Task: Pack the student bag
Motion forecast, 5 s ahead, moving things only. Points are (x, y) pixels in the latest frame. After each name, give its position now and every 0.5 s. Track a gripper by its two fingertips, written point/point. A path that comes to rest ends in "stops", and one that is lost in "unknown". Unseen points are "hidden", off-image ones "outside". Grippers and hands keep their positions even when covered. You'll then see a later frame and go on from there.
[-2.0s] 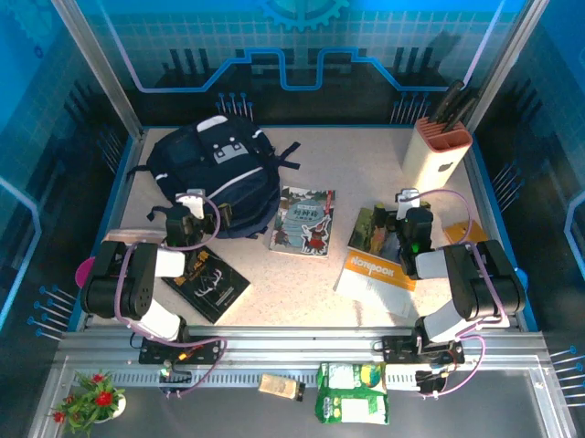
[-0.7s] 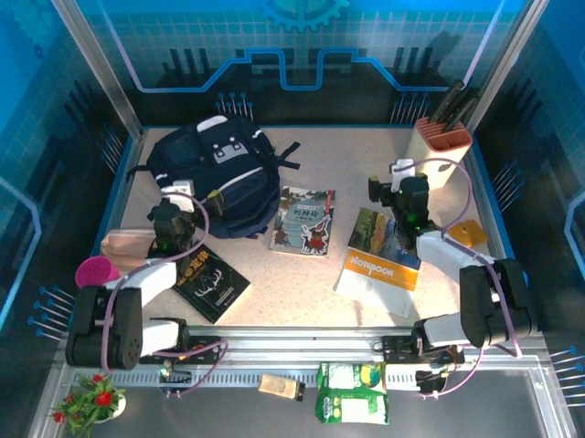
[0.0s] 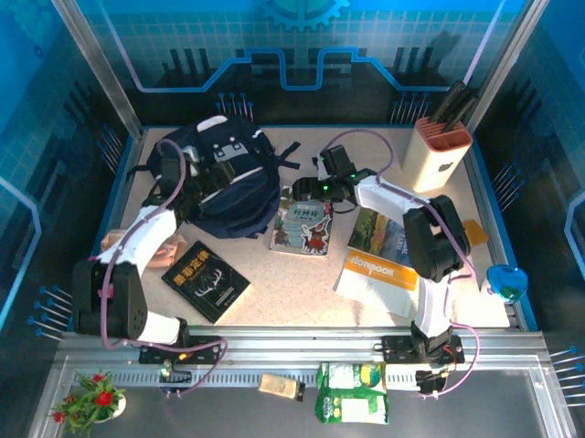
navy blue backpack: (217, 176) (218, 177) (220, 178) (261, 182) (257, 176) (246, 175) (246, 175) (250, 174) (265, 168) stops
illustrated picture book with red cartoon figure: (303, 222) (304, 222) (304, 223) (318, 232) stops
robot's left gripper: (202, 183)/(228, 171) (213, 196)/(238, 180) (216, 217)/(238, 198) (228, 209)/(248, 191) (215, 190)/(239, 174) (199, 187)/(225, 171) (230, 226)/(254, 210) (236, 223)/(257, 205) (225, 206)/(247, 191) (251, 214)/(277, 209) (284, 211)/(295, 210)
robot's right gripper: (297, 193)/(321, 194) (271, 180)/(283, 184) (276, 188)/(276, 188) (300, 207)/(300, 207) (275, 209)/(275, 210) (289, 188)/(301, 196) (299, 175)/(310, 183) (303, 181)/(303, 182) (307, 183)/(307, 183) (305, 181)/(306, 182) (304, 180)/(304, 180)

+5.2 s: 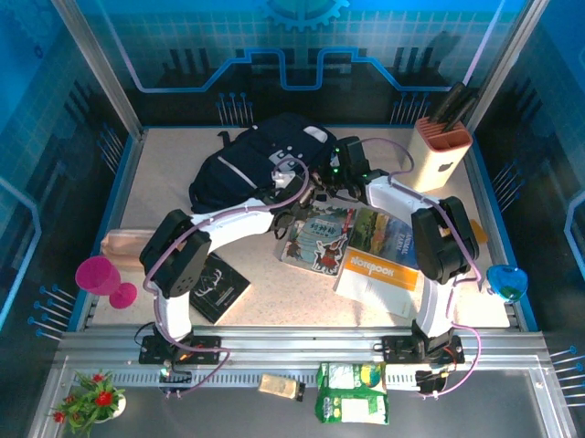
robot's left gripper: (284, 206)/(293, 205) (284, 198)/(291, 198) (288, 194)/(290, 194) (285, 201)/(285, 201) (249, 222)/(249, 222) (247, 226)/(248, 226) (258, 221)/(259, 221) (251, 233)/(259, 232) (254, 229)/(263, 228) (259, 229)/(261, 229) (245, 231)/(246, 231)
robot's right gripper: (304, 176)/(304, 177) (304, 175)/(304, 175) (304, 174)/(304, 174) (306, 177)/(307, 177) (313, 176)/(313, 176) (311, 176)/(311, 177) (318, 182)/(330, 194) (283, 208)/(293, 217) (284, 208)/(286, 210) stops

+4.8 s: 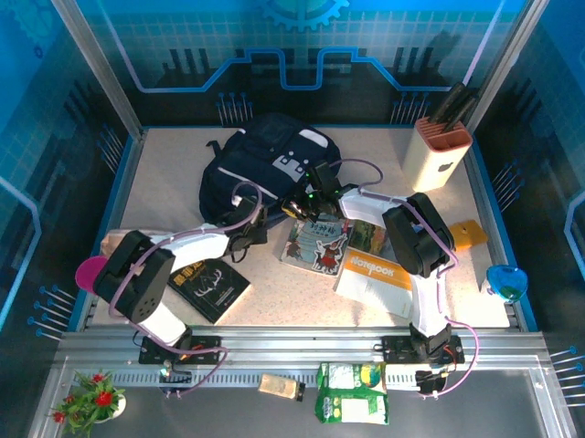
robot's left gripper: (255, 230)/(255, 230) (240, 231)/(240, 231) (270, 230)/(270, 230) (293, 224)/(294, 224) (296, 224)/(296, 224) (270, 224)/(271, 224) (254, 225)/(255, 225) (284, 231)/(284, 231) (302, 229)/(302, 229) (301, 229)/(302, 229) (290, 232)/(290, 233)
robot's right gripper: (285, 209)/(287, 211) (288, 203)/(290, 204) (301, 183)/(305, 185) (314, 194)/(326, 207) (300, 202)/(306, 209) (308, 193)/(309, 194) (307, 181)/(309, 182) (322, 173)/(332, 179) (324, 192)/(343, 206) (314, 208)/(328, 219) (321, 210)/(324, 212)

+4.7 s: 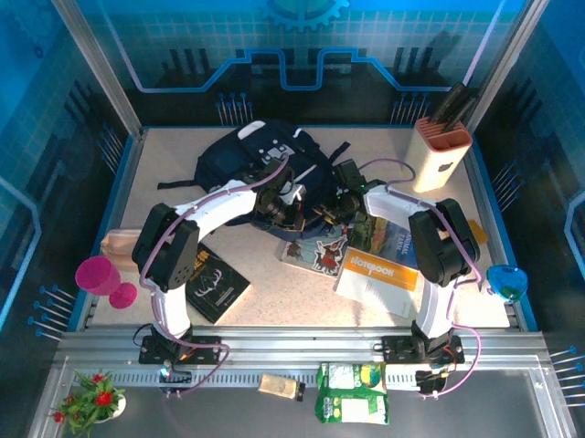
navy blue backpack: (269, 178) (269, 177) (270, 177) (268, 177) (239, 177) stops
illustrated picture book with red cartoon figure: (318, 236) (318, 236) (318, 236) (318, 236) (318, 236) (318, 236) (318, 236) (321, 225) (323, 216) stops
robot's left gripper: (300, 230)/(301, 230) (276, 231)/(277, 231) (241, 226)/(241, 226) (219, 216)/(227, 216) (202, 201)/(225, 198) (221, 191)/(246, 183) (267, 205)/(293, 202) (286, 211)/(313, 208) (298, 215)/(321, 212) (289, 221)/(310, 218) (290, 227)/(310, 224)
robot's right gripper: (318, 211)/(325, 217) (323, 207)/(326, 209) (325, 200)/(328, 202) (319, 200)/(321, 201) (267, 212)/(271, 214) (290, 195)/(306, 201) (323, 214)/(338, 220) (332, 207)/(346, 213) (333, 194)/(346, 200) (332, 209)/(344, 216) (332, 211)/(344, 218)

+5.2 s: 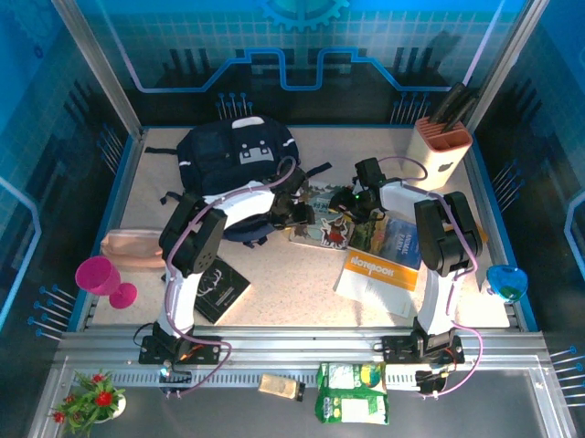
illustrated picture book with red cartoon figure: (324, 215) (327, 212) (306, 192) (285, 171) (273, 148) (270, 135) (271, 137) (275, 142) (321, 154) (338, 157) (349, 161)
robot's left gripper: (293, 227)/(310, 225) (305, 222)/(314, 220) (308, 220)/(308, 220) (280, 193)/(281, 193) (267, 171)/(268, 170) (267, 158)/(267, 157) (269, 154)/(269, 153) (264, 169)/(269, 160) (241, 205)/(264, 196) (270, 230)/(293, 225) (283, 210)/(308, 213)
robot's right gripper: (332, 210)/(343, 217) (332, 209)/(342, 216) (335, 206)/(344, 214) (346, 180)/(355, 190) (322, 173)/(329, 188) (301, 160)/(304, 176) (287, 155)/(289, 167) (288, 160)/(288, 161) (332, 170)/(332, 171) (343, 174)/(344, 175) (360, 175)/(361, 176)

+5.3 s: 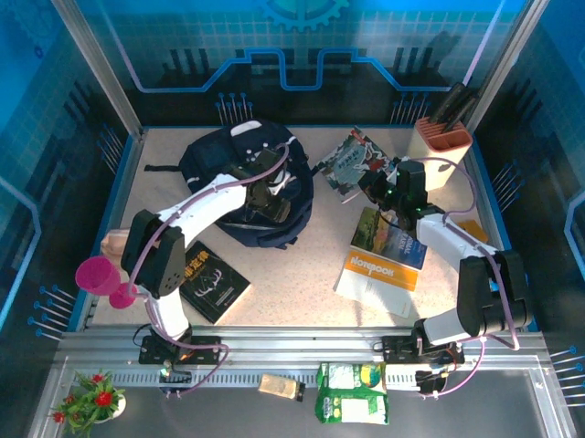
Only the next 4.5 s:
navy blue backpack: (249, 182) (249, 182) (249, 182) (251, 182) (254, 182) (258, 182) (262, 183) (265, 183) (256, 183) (244, 183)
illustrated picture book with red cartoon figure: (353, 164) (353, 165) (353, 165) (349, 169) (344, 174) (302, 182) (278, 173) hidden hidden hidden
robot's left gripper: (262, 205)/(280, 214) (259, 201)/(274, 212) (264, 204)/(272, 212) (263, 184)/(263, 185) (265, 169)/(265, 169) (272, 160)/(273, 160) (275, 159)/(276, 159) (273, 155)/(273, 155) (263, 159)/(264, 159) (243, 183)/(261, 180)
robot's right gripper: (360, 179)/(361, 180) (361, 181)/(361, 181) (361, 181)/(361, 181) (363, 180)/(364, 181) (355, 190)/(356, 191) (310, 199)/(311, 200) (289, 183)/(289, 184) (274, 174)/(275, 175) (274, 183)/(284, 194) (320, 200)/(338, 208)

